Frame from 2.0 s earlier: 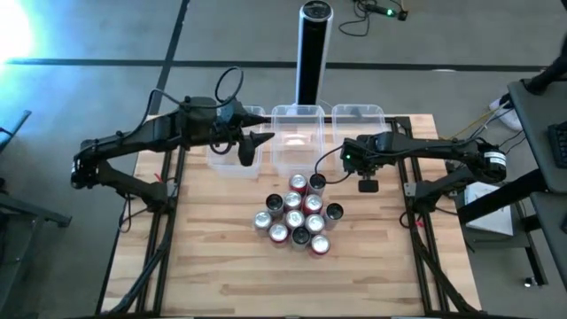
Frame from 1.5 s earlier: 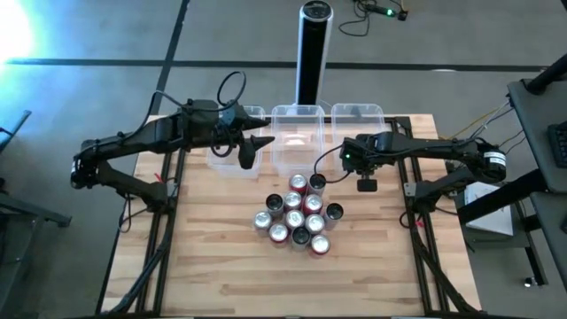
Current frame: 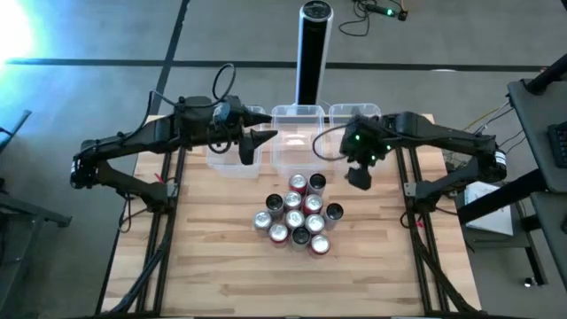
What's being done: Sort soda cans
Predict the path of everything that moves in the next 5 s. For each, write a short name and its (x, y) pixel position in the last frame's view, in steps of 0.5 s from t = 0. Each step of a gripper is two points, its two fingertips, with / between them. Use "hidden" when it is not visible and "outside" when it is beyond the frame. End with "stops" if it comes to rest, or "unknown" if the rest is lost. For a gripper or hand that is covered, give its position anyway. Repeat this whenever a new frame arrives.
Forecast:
tall silver can with black top: (332, 216) (332, 216) hidden hidden hidden (335, 166) (340, 115) (342, 120) (344, 127) stops
robot's left gripper: (272, 118)/(277, 131) (275, 128)/(279, 142) (285, 138)/(287, 153) (278, 141)/(279, 156) (276, 138)/(276, 153) (281, 126)/(281, 142) (283, 129)/(284, 143) (283, 130)/(283, 144) (282, 131)/(283, 145) stops
robot's right gripper: (345, 177)/(347, 163) (342, 218)/(342, 195) (334, 226)/(333, 204) (331, 226)/(331, 205) (348, 215)/(347, 201) (340, 161)/(344, 145) (356, 128)/(360, 113) (349, 134)/(356, 122) (344, 133)/(352, 123) (339, 133)/(348, 123) (338, 131)/(348, 119)

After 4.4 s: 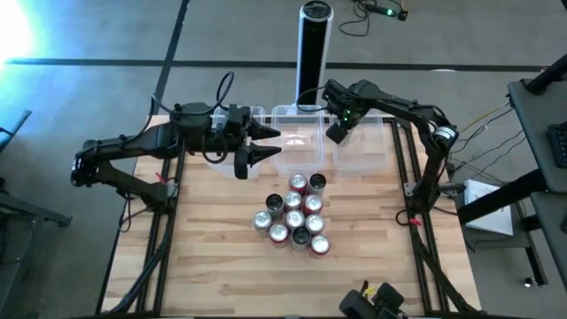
tall silver can with black top: (316, 187) (316, 187) (316, 187) hidden hidden hidden hidden hidden hidden (341, 133) (352, 132)
robot's left gripper: (280, 134)/(281, 148) (279, 133)/(279, 147) (279, 133)/(280, 147) (257, 123)/(260, 136) (240, 135)/(242, 150) (238, 134)/(240, 149) (233, 137)/(234, 153) (220, 148)/(220, 163) (221, 161)/(220, 175) (218, 172)/(215, 187) (217, 177)/(214, 191)
robot's right gripper: (340, 133)/(348, 124) (337, 132)/(348, 120) (335, 136)/(346, 120) (325, 177)/(337, 162) (311, 185)/(329, 171) (309, 189)/(327, 175) (311, 187)/(324, 177) (314, 186)/(325, 178) (322, 167)/(333, 158) (345, 127)/(357, 118) (359, 135)/(369, 125)

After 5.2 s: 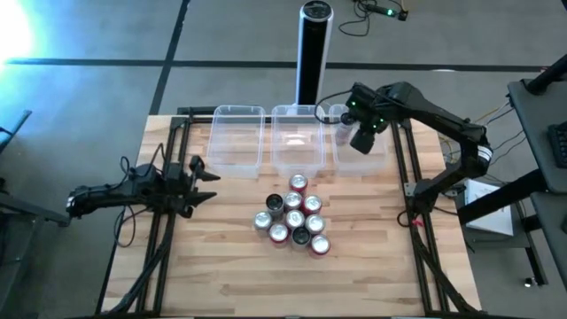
robot's right gripper: (361, 137)/(369, 125) (358, 136)/(364, 124) (357, 133)/(363, 123) (357, 134)/(366, 121) (346, 133)/(357, 117) (305, 196)/(313, 174) (299, 239)/(305, 215) (299, 249)/(305, 226) (295, 249)/(302, 227) (297, 245)/(303, 229) (297, 248)/(302, 232)

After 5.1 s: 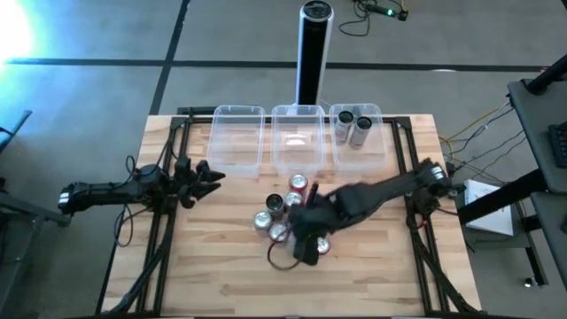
tall silver can with black top: (297, 233) (316, 168) (348, 137) (350, 141) (349, 142) (348, 144) (347, 144) (347, 144) (347, 144) hidden hidden
robot's left gripper: (226, 176)/(222, 185) (227, 167)/(224, 171) (224, 146)/(220, 155) (237, 149)/(239, 160) (245, 153)/(248, 164) (247, 152)/(249, 163) (252, 154)/(256, 169) (258, 176)/(260, 194) (268, 189)/(270, 208) (278, 195)/(279, 213) (278, 196)/(281, 210)
robot's right gripper: (297, 242)/(302, 227) (329, 147)/(341, 136) (352, 133)/(365, 125) (344, 147)/(357, 140) (343, 152)/(355, 146) (342, 144)/(355, 139) (339, 142)/(355, 135) (332, 128)/(350, 119) (323, 149)/(341, 138) (326, 154)/(344, 144) (327, 155)/(344, 143)

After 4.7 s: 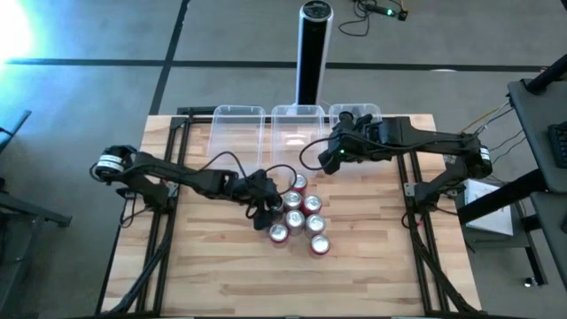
tall silver can with black top: (275, 207) (274, 201) (281, 175) (293, 168) (299, 163) (299, 158) (302, 152) (305, 145) (302, 151) (303, 162) (321, 160)
robot's left gripper: (279, 194)/(281, 212) (278, 191)/(281, 204) (282, 162)/(285, 178) (300, 153)/(304, 169) (308, 152)/(312, 168) (292, 142)/(295, 167) (296, 140)/(297, 166) (311, 149)/(313, 174) (305, 154)/(306, 171) (294, 163)/(296, 178) (297, 165)/(298, 180)
robot's right gripper: (326, 155)/(344, 144) (323, 162)/(337, 145) (294, 178)/(301, 154) (289, 178)/(295, 154) (295, 176)/(299, 158) (298, 170)/(302, 153) (295, 150)/(299, 132) (287, 153)/(291, 136) (291, 154)/(295, 133) (306, 167)/(313, 147) (305, 169)/(311, 155)

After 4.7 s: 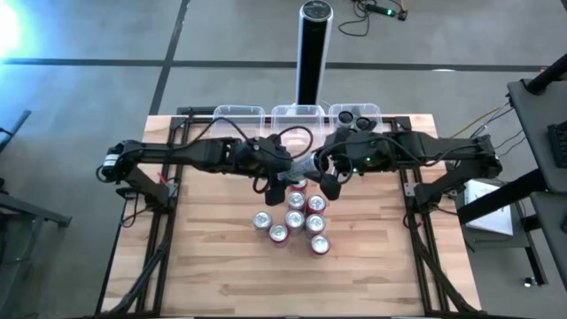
tall silver can with black top: (306, 166) (332, 156) (358, 147) (369, 142) (364, 145) stops
robot's left gripper: (297, 165)/(298, 180) (296, 162)/(298, 183) (276, 156)/(282, 180) (276, 163)/(281, 186) (269, 172)/(275, 195) (255, 171)/(262, 193) (247, 184)/(254, 202) (232, 159)/(236, 182) (228, 194)/(224, 217) (239, 217)/(238, 240) (245, 218)/(245, 241)
robot's right gripper: (304, 173)/(311, 153) (307, 165)/(313, 152) (355, 140)/(367, 131) (370, 139)/(383, 131) (360, 145)/(372, 138) (356, 153)/(368, 146) (353, 143)/(370, 133) (324, 137)/(340, 124) (283, 210)/(293, 188) (292, 245)/(296, 220) (280, 245)/(281, 222)

